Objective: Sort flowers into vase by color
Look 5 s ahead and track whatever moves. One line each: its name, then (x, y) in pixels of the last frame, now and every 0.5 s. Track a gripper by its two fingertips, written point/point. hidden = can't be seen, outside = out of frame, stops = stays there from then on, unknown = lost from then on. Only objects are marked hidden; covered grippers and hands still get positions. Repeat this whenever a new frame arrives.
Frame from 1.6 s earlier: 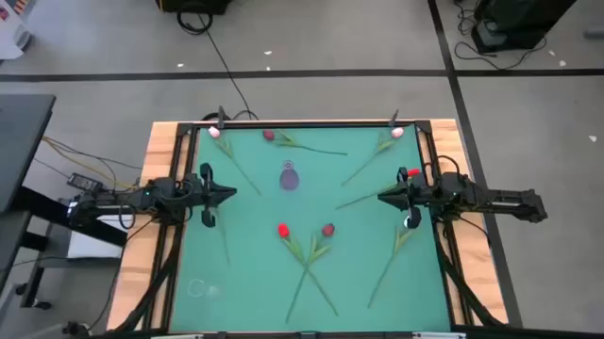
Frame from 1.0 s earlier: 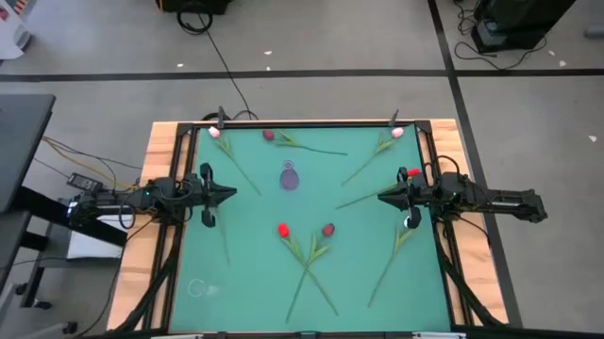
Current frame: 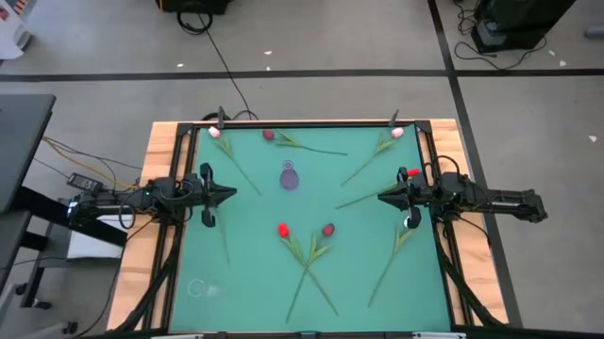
robot's left gripper: (236, 191)/(236, 193) (236, 191)/(236, 193) (236, 191)/(236, 193) (228, 169)/(228, 170) (228, 164)/(228, 164) (237, 168)/(237, 168) (242, 172)/(243, 172) (239, 175)/(239, 175) (235, 178)/(236, 178) stops
robot's right gripper: (378, 198)/(378, 196) (378, 198)/(378, 196) (378, 198)/(378, 196) (385, 172)/(385, 171) (379, 161)/(379, 161) (351, 156)/(352, 156) (349, 178)/(350, 177) (374, 206)/(375, 206) (381, 234)/(394, 237) (389, 244)/(404, 247) (390, 244)/(395, 245)

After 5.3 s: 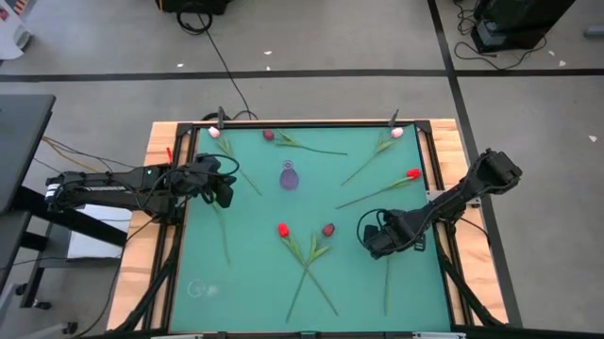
white tulip: (389, 256) (361, 231) (329, 184) (306, 149) (296, 131) (289, 124) (284, 132) (281, 143) (287, 143) stops
robot's left gripper: (236, 178)/(237, 179) (238, 179)/(238, 180) (241, 178)/(242, 179) (248, 168)/(248, 169) (240, 162)/(241, 163) (236, 147)/(240, 156) (238, 147)/(242, 156) (238, 149)/(242, 158) (234, 153)/(240, 160) (209, 182)/(217, 180) (209, 200)/(219, 198)
robot's right gripper: (389, 244)/(390, 244) (361, 219)/(361, 220) (332, 175)/(332, 174) (295, 140)/(296, 139) (289, 126)/(289, 126) (288, 122)/(288, 121) (281, 132)/(281, 132) (280, 145)/(280, 144) (283, 150)/(287, 142) (310, 145)/(318, 141) (324, 130)/(330, 127)

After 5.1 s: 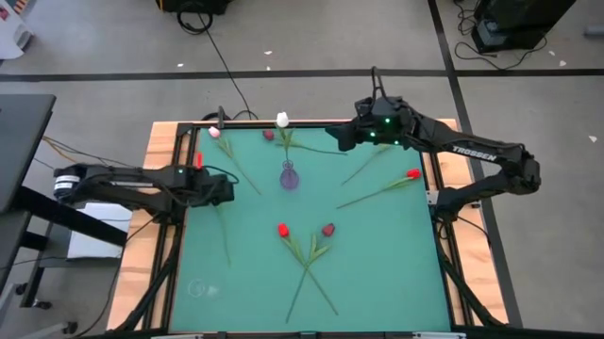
white tulip: (218, 212) (222, 213) (227, 213) (231, 192) (246, 174) (266, 172) (277, 173) (279, 172) (279, 170) (281, 165) (284, 137)
robot's left gripper: (209, 201)/(218, 199) (213, 204)/(223, 202) (220, 205)/(224, 204) (233, 197)/(234, 197) (252, 167)/(252, 167) (271, 179)/(271, 180) (282, 183)/(282, 184) (283, 178)/(283, 182) (255, 164)/(256, 180) (220, 162)/(219, 177) (218, 162)/(217, 177)
robot's right gripper: (325, 130)/(332, 126) (329, 135)/(335, 130) (328, 138)/(334, 133) (327, 143)/(332, 137) (301, 165)/(303, 155) (277, 183)/(278, 169) (278, 183)/(277, 171) (278, 179)/(277, 178) (278, 173)/(278, 172) (284, 173)/(284, 173) (288, 139)/(288, 138)

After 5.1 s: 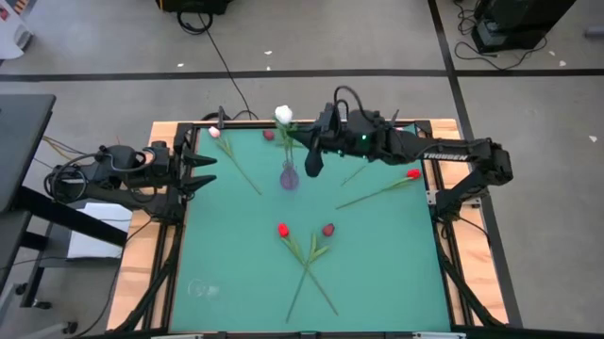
white tulip: (285, 129) (287, 126) (283, 126) (284, 131) (285, 136) (288, 150) (292, 147) (299, 145) stops
robot's left gripper: (218, 162)/(217, 177) (218, 162)/(217, 177) (218, 162)/(217, 177) (218, 162)/(217, 177) (218, 162)/(217, 177) (218, 162)/(217, 177) (218, 162)/(217, 177) (218, 162)/(217, 177) (218, 162)/(217, 177) (218, 162)/(217, 177) (245, 176)/(246, 189)
robot's right gripper: (287, 132)/(287, 132) (287, 128)/(288, 128) (283, 128)/(283, 128) (283, 130)/(283, 129) (286, 140)/(286, 140) (287, 144)/(290, 137) (287, 132)/(295, 127) (298, 129)/(308, 121) (297, 124)/(308, 114) (341, 96)/(356, 91) (345, 147)/(354, 144)

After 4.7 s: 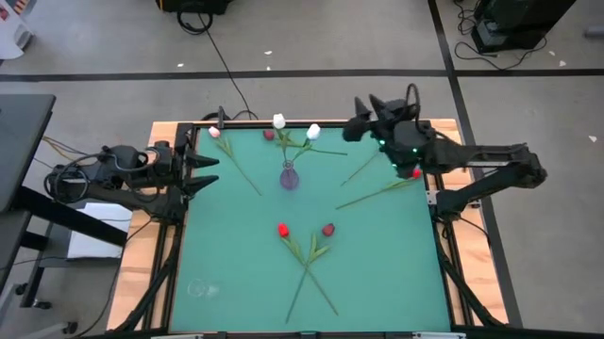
dark red tulip: (311, 263) (311, 263) (311, 263) (311, 263) (313, 263) (315, 263) (323, 228) (341, 203) (350, 194) stops
bright red tulip: (302, 260) (302, 260) (302, 260) (302, 260) (303, 259) (305, 259) (295, 255) (279, 259) (272, 262) stops
robot's left gripper: (221, 163)/(220, 178) (262, 183)/(267, 193) (292, 222)/(299, 228) (312, 240)/(320, 246) (312, 246)/(319, 251) (323, 249)/(323, 249) (331, 213)/(332, 213) (348, 191)/(348, 191) (352, 187)/(353, 187) (352, 186)/(353, 187) (310, 173)/(315, 185)
robot's right gripper: (355, 99)/(369, 97) (347, 170)/(356, 166) (367, 199)/(375, 194) (369, 223)/(375, 218) (372, 228)/(378, 223) (370, 226)/(375, 221) (358, 221)/(360, 215) (350, 219)/(350, 211) (346, 208)/(346, 200) (339, 207)/(339, 206) (340, 203)/(340, 202)

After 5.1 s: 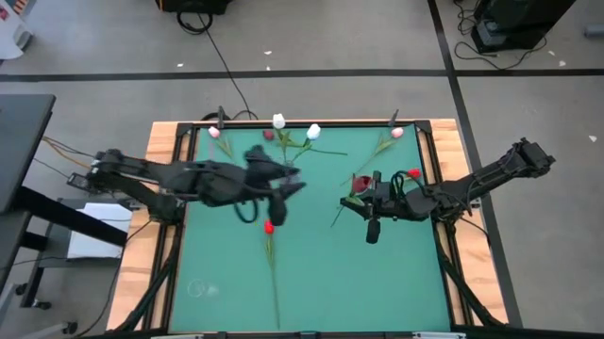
dark red tulip: (354, 195) (326, 189) (301, 155) (287, 133) (287, 133) (285, 142) (291, 142) stops
robot's left gripper: (297, 168)/(303, 181) (256, 179)/(262, 191) (238, 178)/(240, 189) (234, 169)/(237, 179) (234, 169)/(237, 179) (234, 169)/(237, 179) (234, 169)/(237, 179) (236, 166)/(239, 176) (236, 172)/(239, 179) (232, 166)/(236, 171) (227, 156)/(232, 160)
robot's right gripper: (340, 202)/(340, 201) (316, 196)/(316, 196) (285, 166)/(286, 165) (284, 138)/(284, 137) (284, 145)/(284, 143) (283, 152)/(287, 146) (297, 165)/(302, 155) (331, 164)/(340, 156) (336, 156)/(346, 151) (323, 152)/(332, 148) (312, 150)/(316, 144)

